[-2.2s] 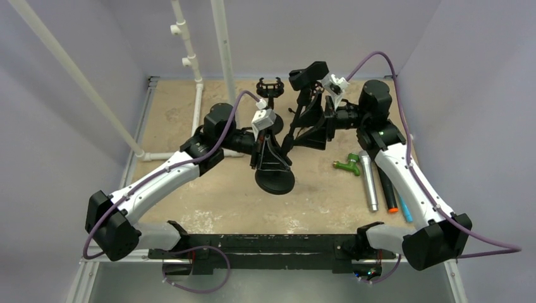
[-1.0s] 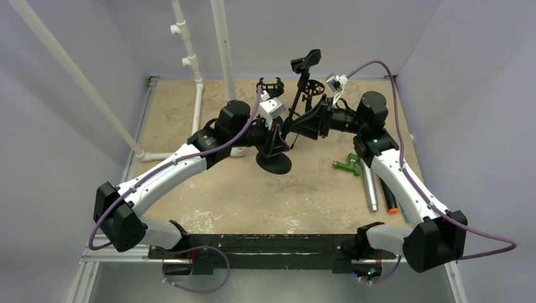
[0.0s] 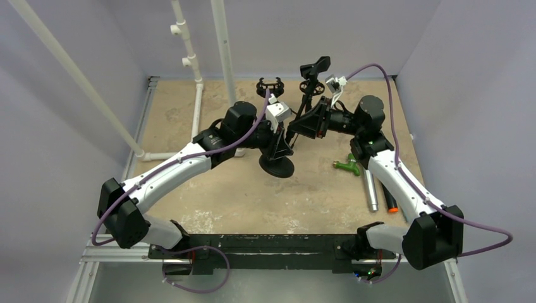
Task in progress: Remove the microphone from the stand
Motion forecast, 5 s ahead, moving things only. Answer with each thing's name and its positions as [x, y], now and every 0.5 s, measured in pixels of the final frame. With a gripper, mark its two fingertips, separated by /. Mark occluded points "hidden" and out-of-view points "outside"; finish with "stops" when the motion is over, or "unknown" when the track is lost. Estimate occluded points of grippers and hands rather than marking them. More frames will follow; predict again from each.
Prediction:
black round-base microphone stand with clip: [295, 119] [295, 128] [292, 128] [291, 126] [290, 124] [291, 128] [292, 130] [292, 133] [291, 136] [290, 139] [288, 142]
robot's left gripper: [292, 150]/[293, 152] [293, 161]/[294, 162] [292, 163]/[292, 165] [291, 162]/[291, 164] [289, 158]/[290, 160] [289, 162]/[289, 164] [289, 163]/[289, 165] [289, 166]/[289, 168] [289, 166]/[289, 168] [286, 173]/[287, 174] [282, 174]/[283, 176]
robot's right gripper: [288, 128]/[288, 126] [289, 137]/[289, 134] [294, 140]/[294, 135] [296, 139]/[297, 133] [298, 131]/[301, 119] [301, 118]/[305, 103] [302, 112]/[304, 96] [301, 107]/[302, 93] [301, 103]/[301, 101] [297, 114]/[298, 112] [295, 118]/[297, 116]

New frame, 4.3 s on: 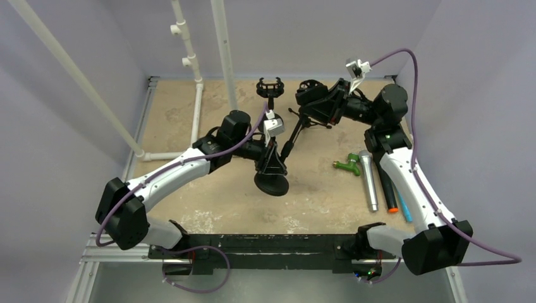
black round-base microphone stand with clip: [291, 138] [289, 141] [286, 145] [285, 147] [288, 145] [291, 144] [292, 144] [293, 145] [293, 146] [307, 133] [325, 119]
robot's left gripper: [287, 170]/[288, 172] [283, 175]/[284, 176] [285, 169]/[286, 170] [286, 162]/[287, 163] [287, 146]/[289, 147] [295, 154]/[296, 156] [297, 157]/[297, 159] [296, 159]/[297, 160] [297, 159]/[297, 161] [296, 150]/[302, 164] [289, 146]/[295, 162]
robot's right gripper: [299, 111]/[299, 109] [296, 118]/[297, 116] [289, 126]/[290, 124] [288, 130]/[290, 128] [289, 143]/[294, 133] [288, 141]/[292, 132] [288, 140]/[289, 136] [288, 142]/[289, 139] [289, 142]/[290, 139] [298, 137]/[300, 135] [321, 114]/[324, 112]

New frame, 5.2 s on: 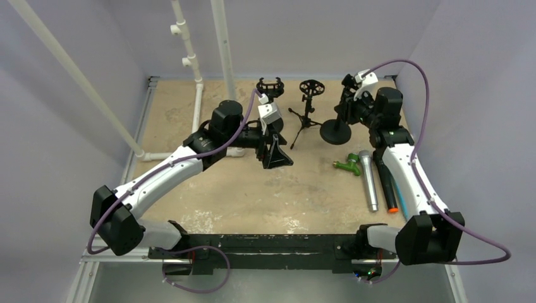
black round-base microphone stand with clip: [340, 111] [353, 100] [354, 98] [355, 96] [354, 100] [353, 104] stops
robot's left gripper: [288, 145]/[293, 162] [285, 143]/[291, 161] [281, 139]/[287, 157] [278, 138]/[285, 156] [278, 138]/[285, 155] [278, 138]/[285, 156] [278, 139]/[285, 156] [276, 138]/[283, 155] [268, 132]/[277, 151] [252, 120]/[266, 140] [231, 114]/[250, 135]
robot's right gripper: [336, 106]/[340, 105] [353, 95]/[357, 95] [355, 93]/[359, 93] [356, 89]/[360, 90] [353, 98]/[357, 98] [353, 99]/[357, 99] [352, 103]/[358, 103] [346, 109]/[364, 109] [347, 120]/[369, 121] [348, 127]/[372, 126] [347, 136]/[371, 134]

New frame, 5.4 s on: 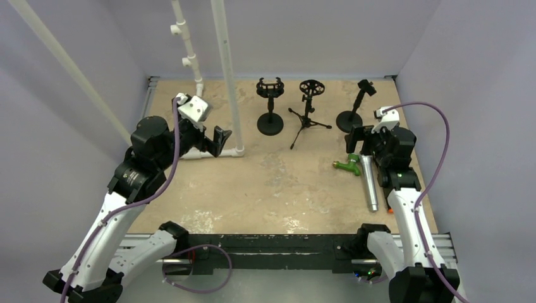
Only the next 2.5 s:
robot's left gripper: [206, 113]/[231, 131] [179, 122]/[207, 130] [177, 125]/[204, 132] [183, 126]/[209, 133] stops

